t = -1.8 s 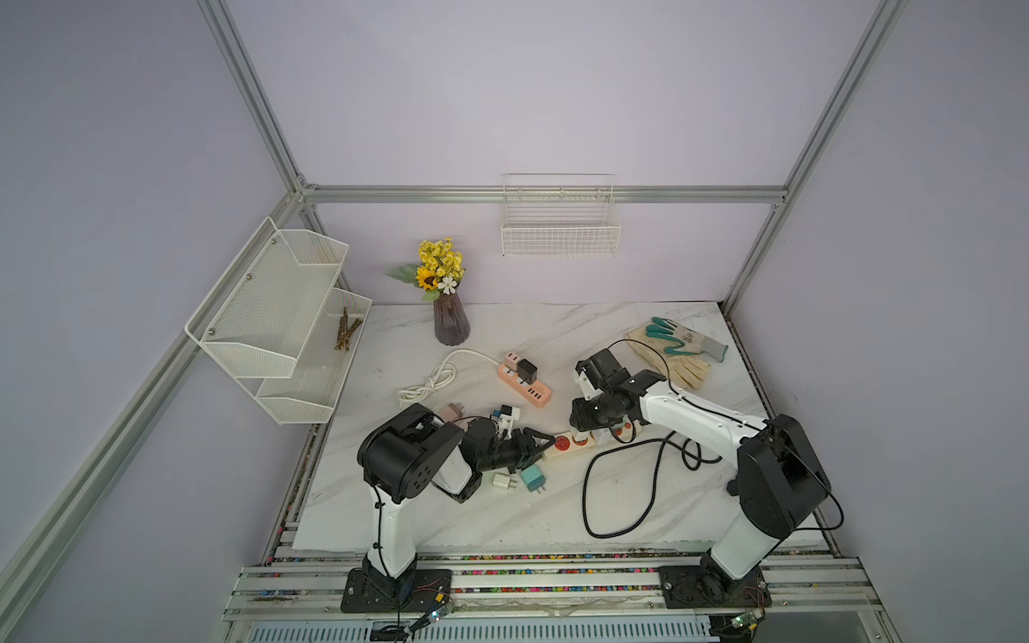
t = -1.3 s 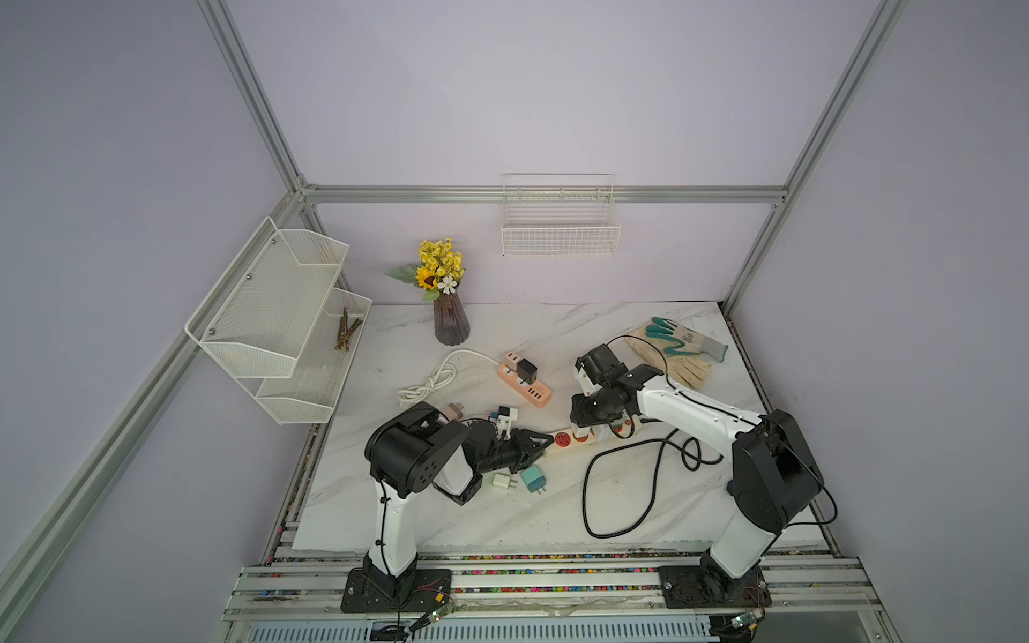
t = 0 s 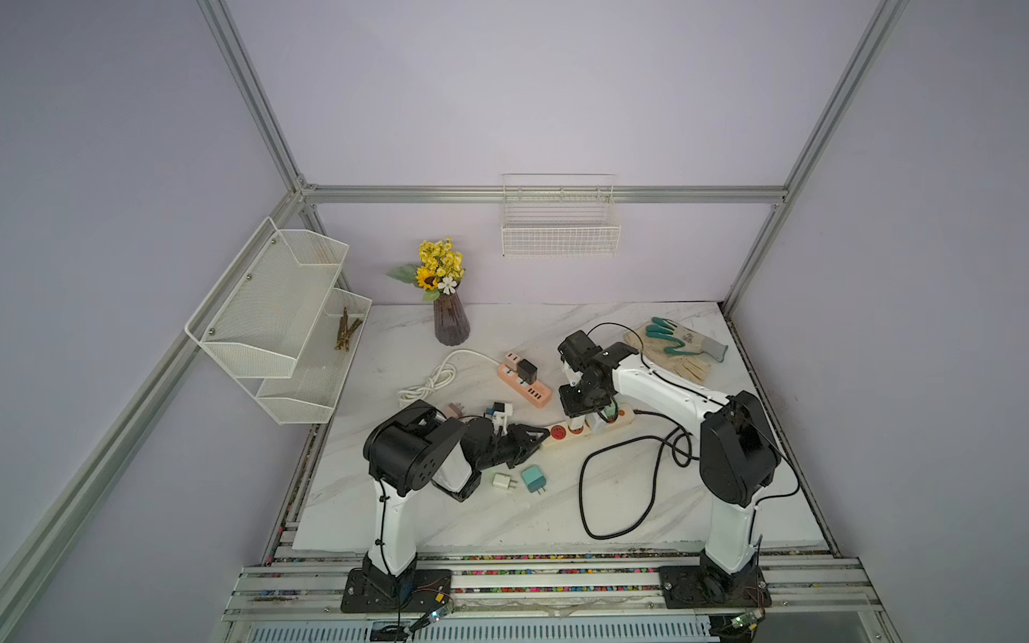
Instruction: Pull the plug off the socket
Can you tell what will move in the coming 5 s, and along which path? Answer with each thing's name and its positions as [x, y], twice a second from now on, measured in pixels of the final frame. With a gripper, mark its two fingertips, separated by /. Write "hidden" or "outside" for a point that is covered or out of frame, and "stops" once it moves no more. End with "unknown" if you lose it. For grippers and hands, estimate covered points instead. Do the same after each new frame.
white charger plug: [576, 421] [579, 423] [581, 423] [582, 422] [580, 423] hidden hidden [580, 384] stops
robot's right gripper: [566, 412]/[579, 409] [568, 406]/[581, 403] [577, 404]/[590, 400] [573, 413]/[586, 411] [568, 371]/[581, 369] [576, 379]/[589, 378] [565, 378]/[576, 381] [586, 376]/[609, 379] [593, 409]/[617, 406] [594, 413]/[615, 411] [592, 425]/[615, 422]

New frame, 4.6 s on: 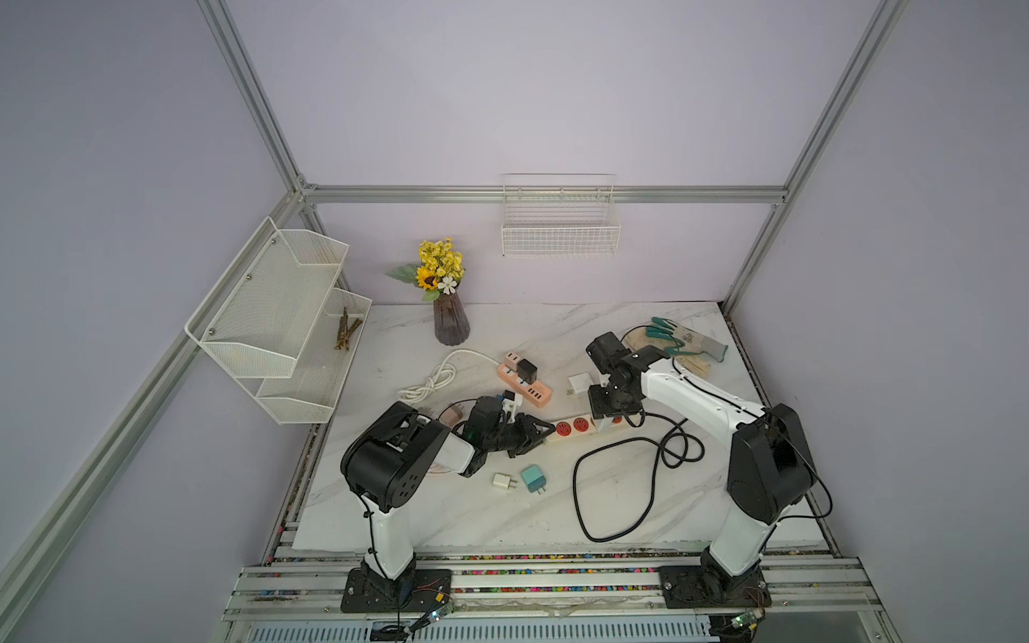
robot's right gripper: [593, 414]/[615, 411] [591, 425]/[613, 423] [593, 425]/[604, 423] [590, 425]/[601, 424] [593, 423]/[604, 423] [591, 423]/[602, 422] [593, 424]/[604, 424] [597, 422]/[608, 421] [599, 423]/[610, 422] [601, 404]/[612, 404] [613, 366]/[623, 369]

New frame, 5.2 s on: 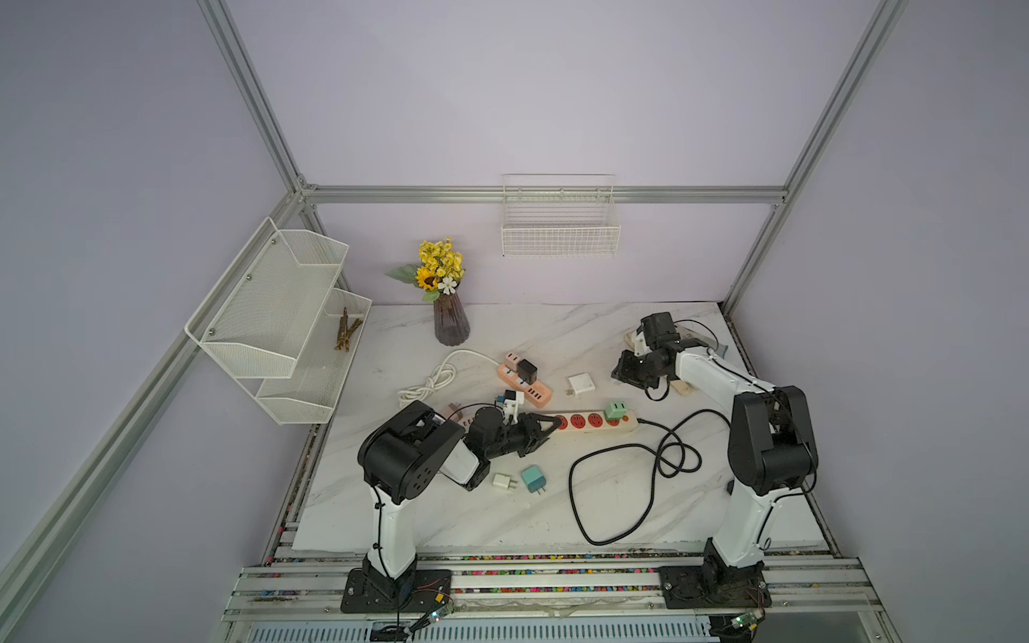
robot's left gripper: [555, 432]/[559, 426] [557, 429]/[561, 424] [557, 428]/[562, 423] [558, 428]/[562, 423] [557, 428]/[562, 423] [558, 427]/[562, 423] [559, 425]/[564, 420] [560, 424]/[565, 419] [557, 428]/[562, 423] [554, 432]/[562, 424] [536, 439]/[553, 428]
robot's right gripper: [614, 375]/[623, 378] [631, 379]/[649, 388] [614, 376]/[641, 382] [605, 411]/[634, 413] [610, 412]/[623, 413] [608, 412]/[624, 413] [611, 408]/[626, 410] [612, 409]/[628, 408] [609, 393]/[623, 395] [611, 387]/[626, 390] [612, 380]/[627, 382]

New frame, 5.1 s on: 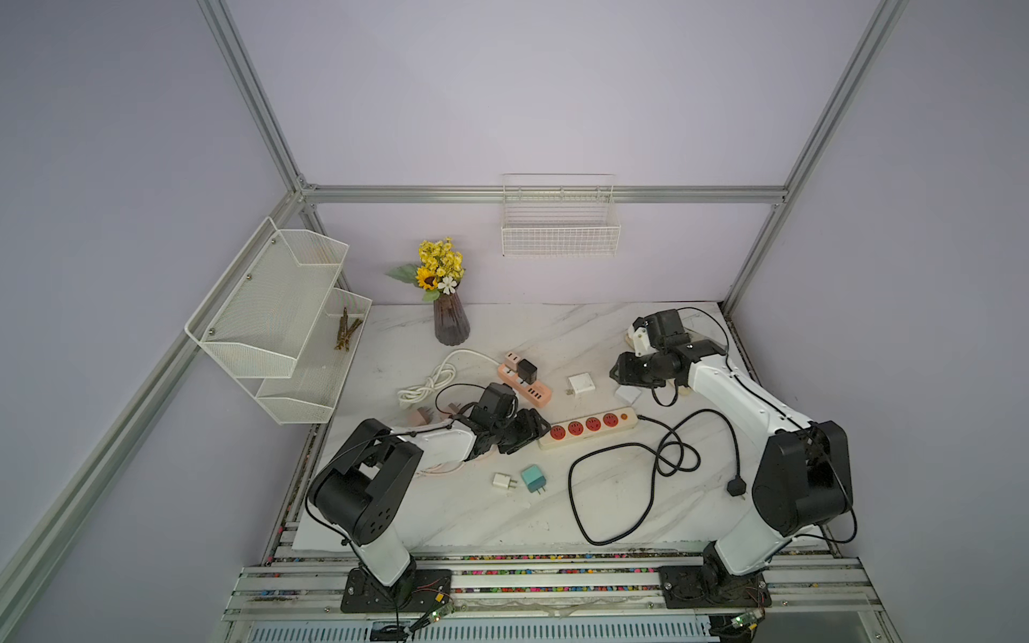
robot's left gripper: [531, 437]/[550, 426] [484, 401]/[515, 396] [457, 404]/[495, 400] [447, 403]/[487, 394] [455, 418]/[486, 404] [469, 419]/[488, 406] [466, 407]/[479, 396] [488, 375]/[492, 372] [505, 370]/[505, 370] stops
robot's right gripper: [611, 374]/[626, 376] [590, 357]/[605, 359] [593, 366]/[613, 368] [576, 356]/[598, 357] [521, 370]/[536, 363] [511, 371]/[527, 361] [516, 377]/[524, 371] [509, 390]/[516, 382] [508, 390]/[515, 382] [508, 389]/[515, 382] [501, 362]/[510, 355]

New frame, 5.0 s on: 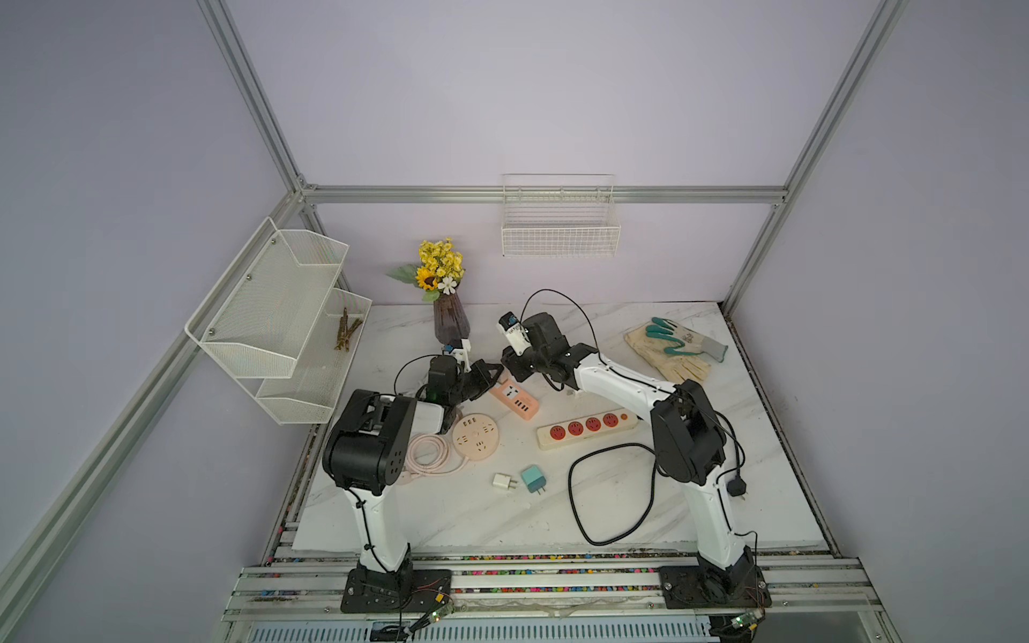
black charger plug: [514, 365] hidden [545, 376] [543, 378] hidden hidden hidden hidden hidden hidden hidden
robot's left gripper: [503, 375]/[503, 375] [504, 368]/[505, 368] [489, 351]/[501, 345] [475, 362]/[491, 365] [472, 366]/[492, 380] [487, 367]/[504, 381] [493, 365]/[507, 376] [496, 368]/[506, 375] [499, 358]/[509, 365] [496, 346]/[508, 352] [478, 348]/[492, 351]
robot's right gripper: [501, 362]/[510, 355] [526, 361]/[535, 358] [539, 363]/[548, 364] [541, 367]/[558, 370] [531, 368]/[538, 371] [510, 393]/[510, 394] [512, 395]/[513, 396] [513, 394]/[514, 394] [514, 394]/[514, 394] [513, 393]/[513, 394] [516, 372]/[530, 375]

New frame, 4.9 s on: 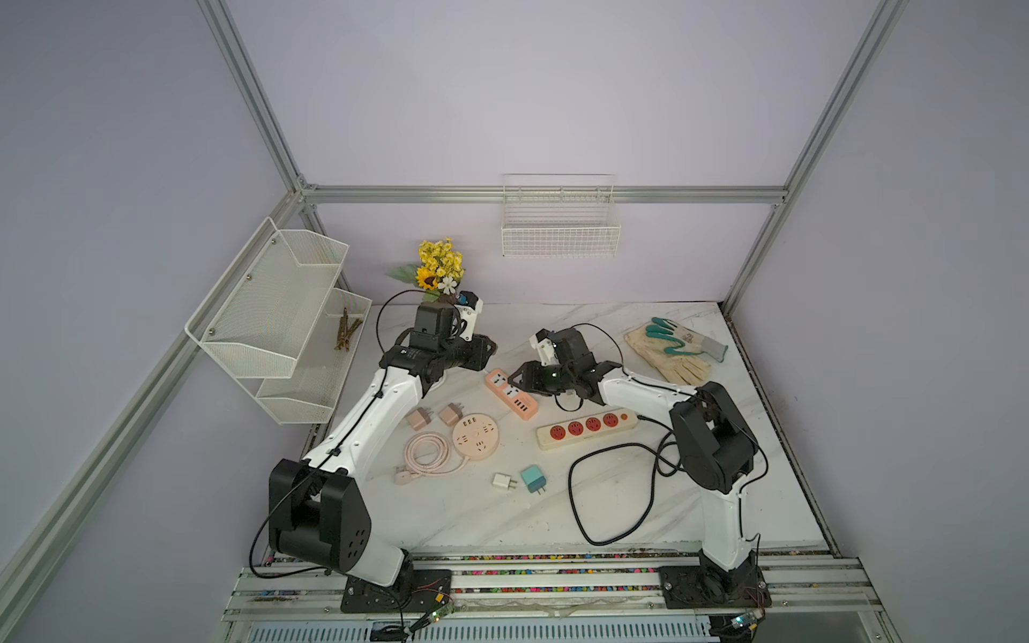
robot's left gripper: [480, 342]/[494, 345] [479, 364]/[493, 364] [499, 356]/[513, 356] [505, 360]/[520, 359] [503, 359]/[524, 358] [476, 348]/[511, 349] [430, 369]/[469, 375] [403, 390]/[441, 393] [408, 390]/[446, 394] [404, 397]/[443, 399] [398, 392]/[437, 392]
robot's right gripper: [509, 380]/[520, 383] [554, 370]/[583, 375] [568, 372]/[601, 376] [570, 371]/[603, 374] [571, 370]/[605, 374] [608, 362]/[650, 368] [637, 366]/[679, 367] [639, 362]/[681, 362] [635, 364]/[675, 362] [648, 397]/[688, 395] [656, 382]/[696, 385]

